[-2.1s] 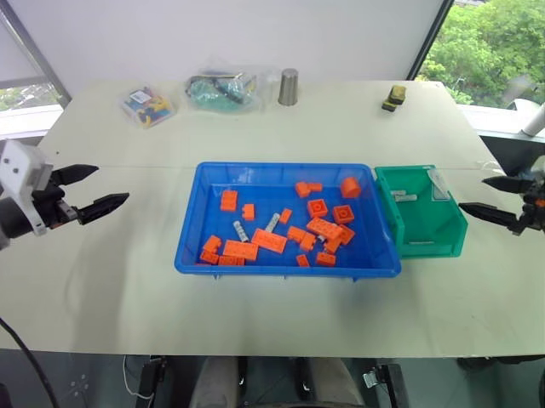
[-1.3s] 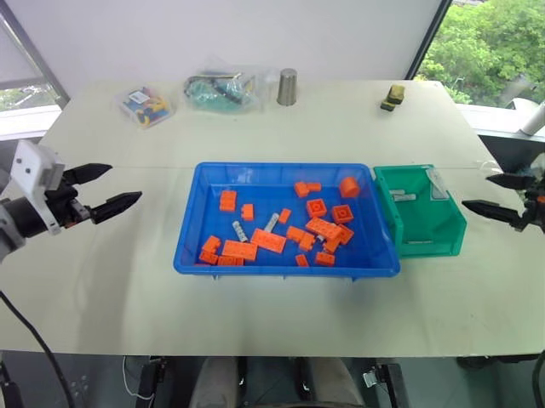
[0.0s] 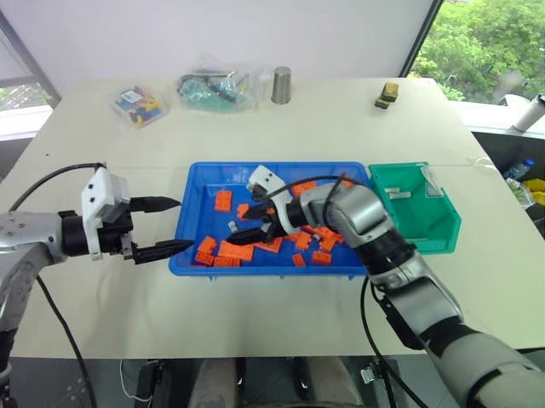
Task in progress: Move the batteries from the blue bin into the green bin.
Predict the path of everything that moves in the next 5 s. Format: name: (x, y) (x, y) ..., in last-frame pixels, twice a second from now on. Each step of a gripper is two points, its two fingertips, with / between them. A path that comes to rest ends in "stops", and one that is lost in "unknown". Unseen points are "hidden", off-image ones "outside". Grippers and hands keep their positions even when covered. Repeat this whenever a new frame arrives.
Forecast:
grey battery: (236, 231) (236, 231) (236, 231) (236, 231) (233, 232) (236, 230) (348, 189) (409, 189) (402, 218) hidden hidden
left gripper: (181, 203)/(194, 242) (179, 198)/(193, 238) (179, 196)/(193, 236) (180, 192)/(194, 231) (181, 192)/(196, 231) (192, 197)/(203, 239) (216, 199)/(223, 244) (225, 192)/(231, 239) (228, 191)/(233, 238) (227, 196)/(233, 242) (220, 196)/(230, 242)
right gripper: (242, 216)/(226, 240) (238, 209)/(221, 232) (240, 212)/(223, 233) (240, 212)/(224, 229) (237, 223)/(225, 238) (241, 226)/(236, 234) (348, 187)/(344, 194) (380, 160)/(370, 174) (325, 165)/(309, 187) (283, 212)/(269, 232) (280, 209)/(271, 223)

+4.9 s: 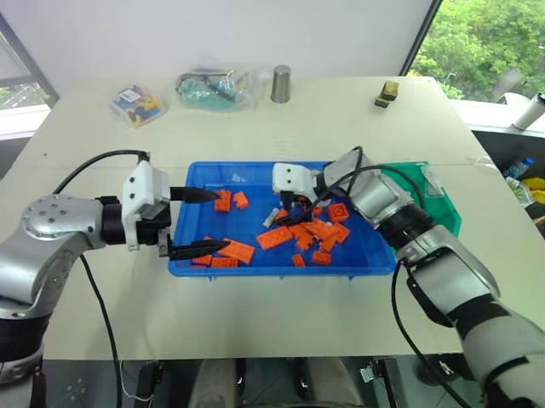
grey battery: (271, 218) (269, 218) (269, 218) (310, 207) (412, 182) (427, 206) (412, 218) hidden hidden hidden hidden
grey battery: (319, 240) (319, 240) (319, 240) (319, 240) (319, 240) (319, 240) (320, 240) (323, 240) (325, 242) (339, 258) (338, 258)
flat orange toy plate: (317, 229) (317, 229) (317, 229) (317, 229) (317, 229) (317, 229) (318, 228) (321, 228) (317, 229) (307, 215) (306, 224)
long orange toy brick: (274, 237) (273, 240) (273, 240) (273, 241) (273, 241) (273, 241) (275, 241) (278, 241) (273, 246) (269, 251) (268, 251)
left gripper: (221, 196)/(231, 243) (218, 192)/(229, 238) (218, 188)/(228, 234) (219, 188)/(230, 234) (226, 193)/(234, 237) (230, 191)/(238, 236) (232, 191)/(239, 237) (236, 194)/(244, 240) (236, 191)/(244, 237) stops
right gripper: (280, 209)/(271, 224) (276, 210)/(272, 222) (267, 214)/(272, 222) (304, 201)/(309, 207) (401, 168)/(401, 173) (407, 174)/(400, 183) (370, 181)/(353, 198) (339, 220)/(318, 242) (329, 224)/(321, 232) (320, 208)/(310, 218) (328, 199)/(323, 228)

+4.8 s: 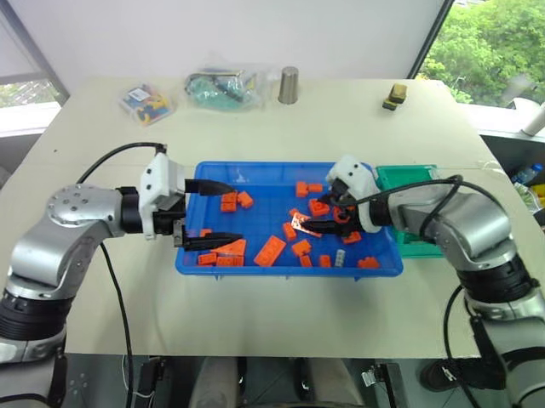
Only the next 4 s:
grey battery: (339, 258) (336, 258) (336, 258) (335, 250) (335, 242) (345, 207) (373, 212) (400, 217) (417, 220)
left gripper: (236, 190)/(244, 235) (234, 188)/(243, 234) (232, 190)/(241, 235) (231, 192)/(241, 237) (231, 193)/(240, 239) (232, 190)/(241, 237) (215, 185)/(224, 230) (198, 179)/(206, 223) (188, 176)/(196, 219)
right gripper: (318, 200)/(300, 224) (343, 198)/(357, 235) (334, 229)/(360, 262) (333, 231)/(352, 254) (333, 232)/(343, 245) (349, 200)/(351, 210) (402, 191)/(398, 209) (455, 181)/(445, 207) (487, 175)/(473, 206)

